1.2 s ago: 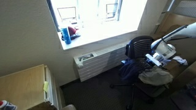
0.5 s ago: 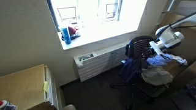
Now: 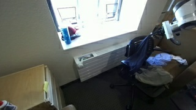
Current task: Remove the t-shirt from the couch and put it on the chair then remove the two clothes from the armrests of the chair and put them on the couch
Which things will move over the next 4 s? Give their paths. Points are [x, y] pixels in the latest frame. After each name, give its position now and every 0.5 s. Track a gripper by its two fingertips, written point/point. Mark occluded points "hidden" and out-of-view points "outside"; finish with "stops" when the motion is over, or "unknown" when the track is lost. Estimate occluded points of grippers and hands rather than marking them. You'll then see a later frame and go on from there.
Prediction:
dark navy garment: [137, 59] [148, 43] [157, 38] [168, 34] [183, 29] [192, 37] [181, 38] [186, 50] [176, 63]
gripper: [149, 36]/[149, 36] [166, 10]/[166, 10] [171, 14]/[171, 14] outside outside outside outside outside outside

